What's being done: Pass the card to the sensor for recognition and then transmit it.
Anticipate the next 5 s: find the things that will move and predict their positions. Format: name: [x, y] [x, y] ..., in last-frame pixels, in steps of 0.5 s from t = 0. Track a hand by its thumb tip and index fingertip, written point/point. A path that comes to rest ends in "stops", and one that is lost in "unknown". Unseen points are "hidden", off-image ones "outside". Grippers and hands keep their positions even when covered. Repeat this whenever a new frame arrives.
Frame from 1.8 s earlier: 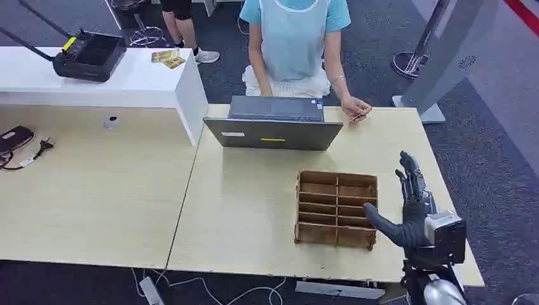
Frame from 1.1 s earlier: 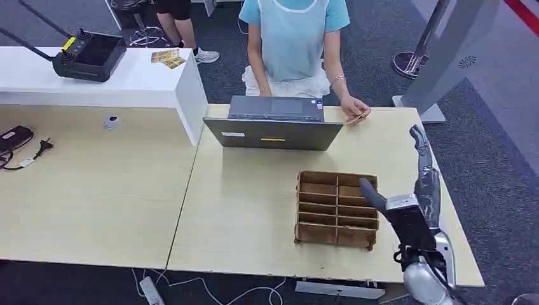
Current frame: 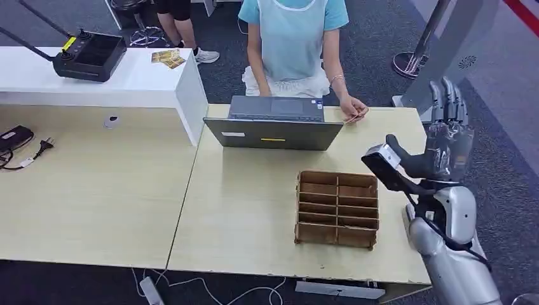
gold card: [355, 117] [390, 92] [421, 72] [421, 89] [422, 86] [426, 80] [430, 78] [428, 72] [427, 70] [445, 93] [463, 115]
robot hand: [390, 136]/[433, 83] [405, 116]/[448, 61] [412, 101]/[451, 49] [408, 95]/[441, 48] [413, 91]/[431, 62] [420, 84]/[428, 69] [423, 74]/[433, 64] [425, 67]/[436, 59] [436, 66]/[443, 59] [456, 90]/[463, 80] [477, 113]/[482, 101]
human hand: [356, 113]/[366, 110] [390, 89]/[399, 84] [418, 67]/[433, 61] [419, 81]/[434, 76] [417, 81]/[430, 75] [416, 75]/[428, 68] [408, 74]/[421, 75] [377, 89]/[393, 102] [341, 113]/[364, 121] [346, 116]/[363, 122] [351, 119]/[361, 123]

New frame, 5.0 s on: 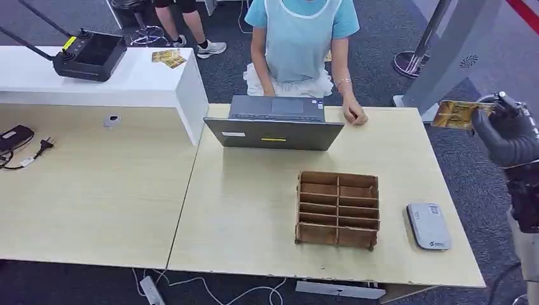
gold card: [463, 115] [465, 142] [467, 168] [465, 178] [461, 183] [451, 191] [448, 198] [448, 211] [449, 220] stops
robot hand: [477, 113]/[482, 101] [478, 139]/[480, 128] [479, 165]/[479, 155] [478, 175]/[476, 165] [473, 180]/[472, 171] [461, 189]/[461, 181] [457, 195]/[456, 188] [458, 208]/[457, 201] [459, 217]/[457, 209] stops

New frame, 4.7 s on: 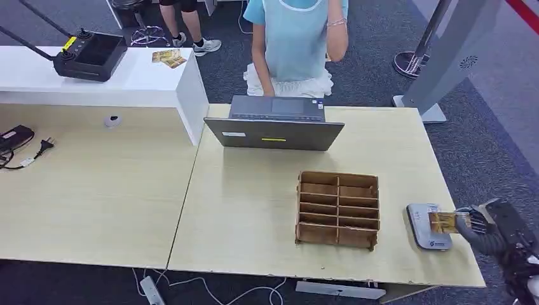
gold card: [450, 222] [446, 224] [441, 226] [441, 226] [441, 225] [441, 224] [440, 223] [444, 204] [441, 196] [435, 160] [428, 124]
robot hand: [459, 219]/[457, 211] [454, 221]/[453, 213] [450, 222]/[448, 215] [449, 222]/[448, 215] [449, 222]/[449, 216] [448, 221]/[449, 215] [447, 219]/[448, 213] [452, 200]/[454, 194] [451, 192]/[452, 185] [444, 156]/[447, 147] [437, 120]/[442, 110]

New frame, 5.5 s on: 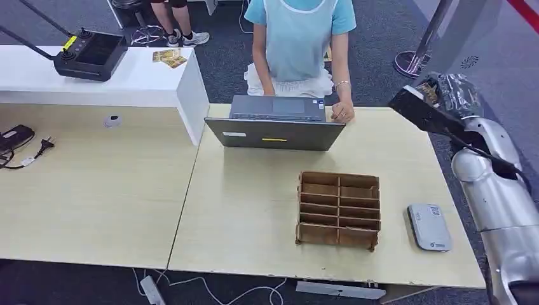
gold card: [424, 93] [414, 86] [398, 84] [380, 88] [374, 86] [379, 84] [374, 84] [367, 78] [356, 84] [342, 103] [344, 110]
robot hand: [427, 94]/[425, 80] [419, 89]/[419, 73] [403, 87]/[404, 73] [384, 91]/[384, 77] [378, 89]/[376, 73] [374, 85]/[388, 48] [376, 80]/[414, 32] [382, 106]/[420, 56] [381, 157]/[418, 107] [375, 210]/[424, 158] [376, 244]/[410, 196]
human hand: [334, 116]/[339, 120] [334, 115]/[339, 120] [334, 115]/[339, 120] [376, 86]/[375, 98] [371, 85]/[370, 97] [373, 83]/[370, 98] [367, 85]/[373, 95] [360, 79]/[370, 86] [351, 84]/[357, 90] [341, 100]/[340, 106] [342, 107]/[344, 113]

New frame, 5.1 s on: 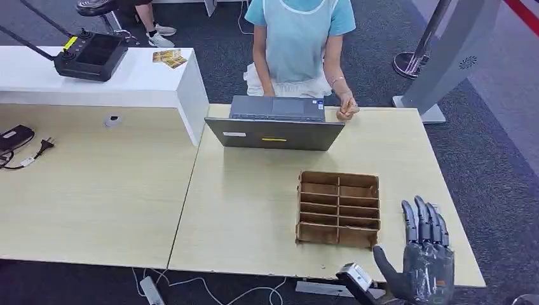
tan patterned card: [357, 230] [357, 230] [357, 230] hidden hidden hidden hidden [341, 145] [348, 108] [354, 86] [359, 88]
wooden compartment organizer: [337, 210] [337, 210] [337, 210] [338, 212] [339, 215] [339, 217] [337, 219] stops
robot hand: [377, 249]/[405, 202] [359, 255]/[366, 206] [357, 252]/[363, 204] [355, 247]/[358, 212] [353, 242]/[353, 219] [351, 222]/[349, 208] [348, 180]/[347, 169] [345, 139]/[344, 130] [353, 101]/[351, 85] [360, 79]/[358, 60] [364, 81]/[364, 64]

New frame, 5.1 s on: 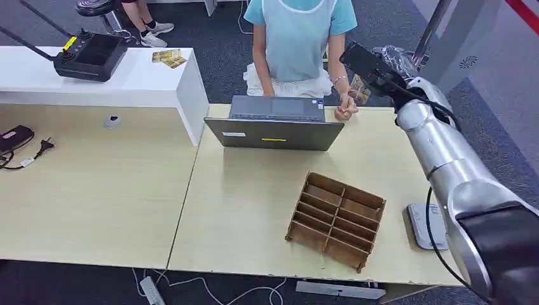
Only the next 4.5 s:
gold card: [345, 110] [348, 114] [341, 95] [341, 91] [342, 90] [343, 88] [344, 85] [347, 83] [352, 90] [355, 110]
tan patterned card: [360, 88] [359, 88] [360, 88] [361, 89] [363, 86] [364, 78] [365, 72] [368, 70] [375, 80] [380, 113]
robot hand: [365, 82]/[365, 65] [364, 82]/[365, 65] [365, 82]/[365, 66] [360, 81]/[366, 58] [361, 76]/[377, 41] [370, 63]/[401, 14] [389, 62]/[421, 7] [416, 98]/[441, 37] [427, 178]/[449, 112] [401, 238]/[421, 168]
human hand: [344, 108]/[346, 114] [345, 110]/[351, 119] [353, 92]/[361, 103] [356, 88]/[364, 99] [358, 87]/[365, 97] [359, 82]/[365, 93] [359, 78]/[365, 88] [361, 76]/[367, 85] [366, 83]/[372, 92] [371, 107]/[376, 115]

